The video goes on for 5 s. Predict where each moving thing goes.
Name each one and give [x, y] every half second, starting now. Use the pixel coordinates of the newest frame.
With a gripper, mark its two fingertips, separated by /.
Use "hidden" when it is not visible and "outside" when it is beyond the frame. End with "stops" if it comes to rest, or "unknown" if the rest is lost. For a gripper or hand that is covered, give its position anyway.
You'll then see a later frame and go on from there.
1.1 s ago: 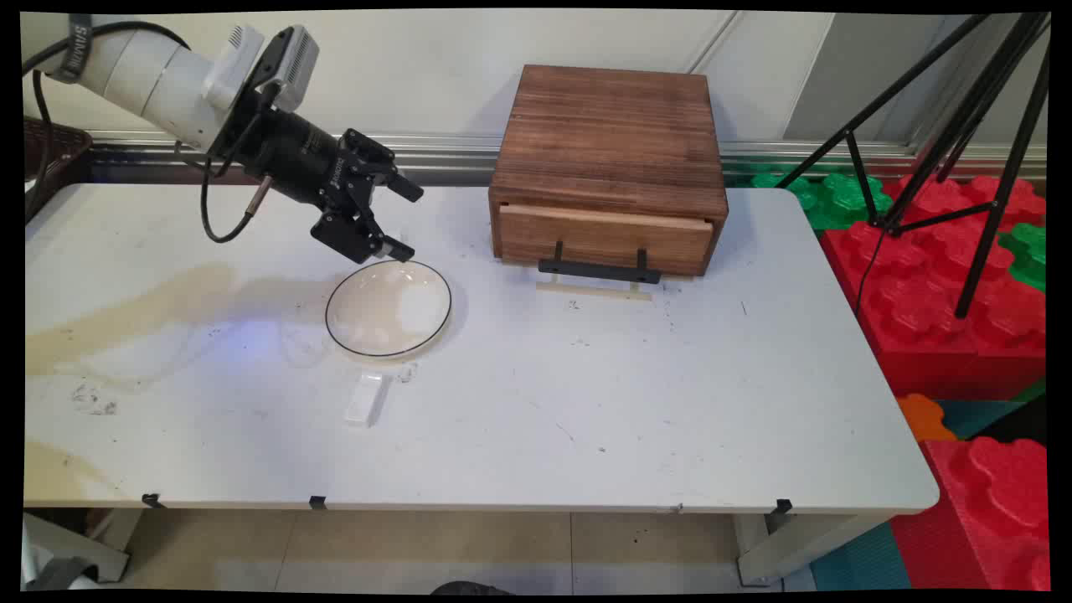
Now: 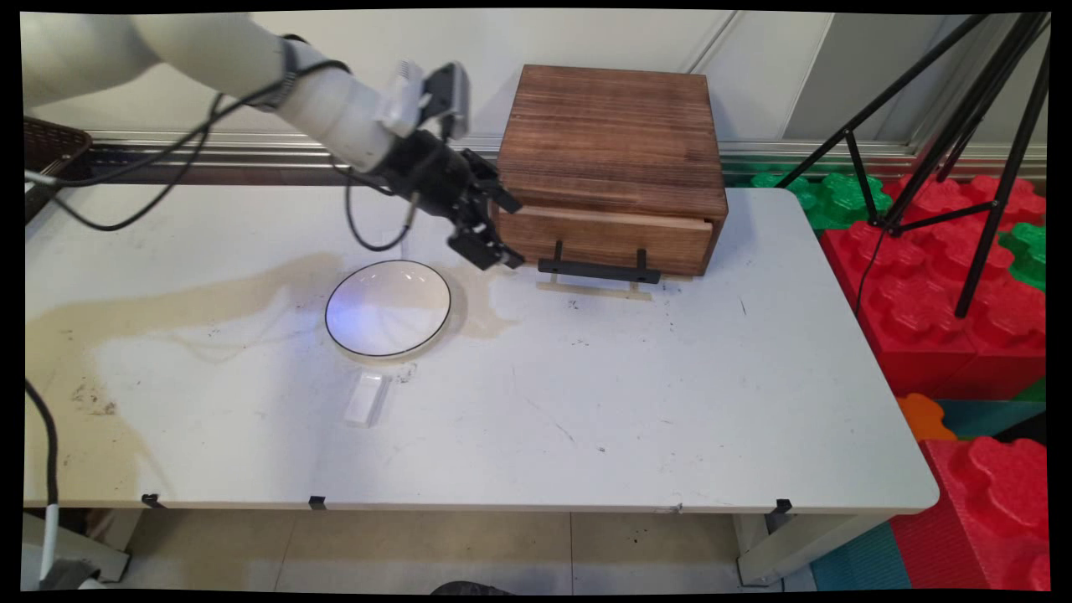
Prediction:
wooden drawer with black handle: [606, 184] [606, 184] [606, 184] [606, 186] [606, 190] [606, 199] [605, 210] [605, 226] [604, 242] [604, 258] [603, 275]
black robot gripper: [518, 208]/[521, 261] [555, 228]/[556, 281] [575, 248]/[574, 300] [584, 262]/[581, 315] [587, 272]/[584, 327] [591, 282]/[586, 341] [593, 298]/[586, 356] [595, 318]/[587, 379] [596, 339]/[587, 403] [596, 361]/[586, 427] [596, 382]/[585, 451]

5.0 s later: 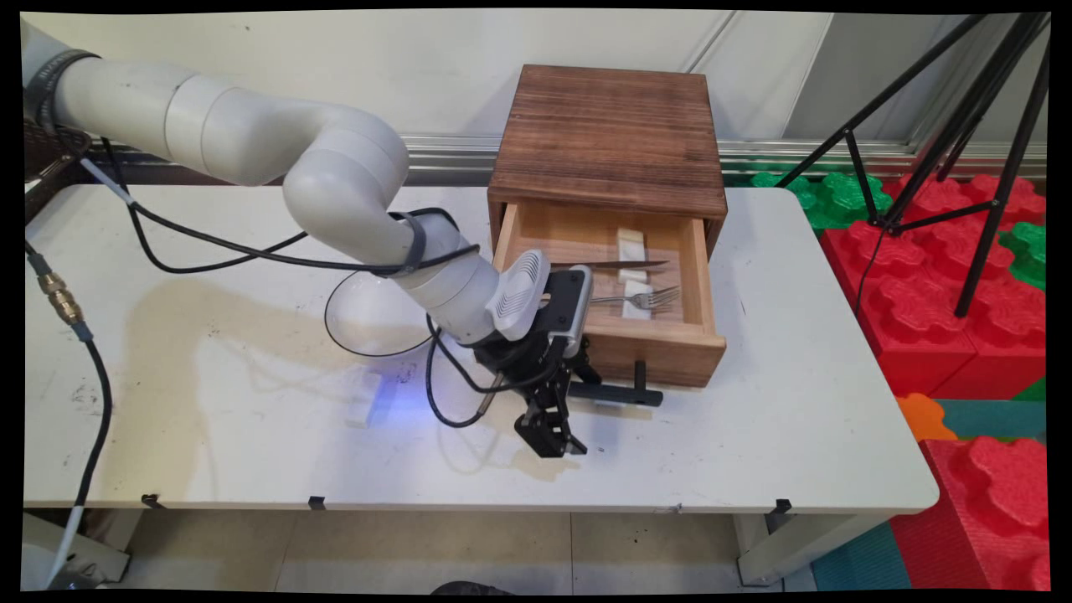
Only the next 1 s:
wooden drawer with black handle: [603, 275] [603, 290] [601, 303]
black robot gripper: [596, 382]/[585, 451] [595, 402]/[580, 474] [593, 418]/[578, 493]

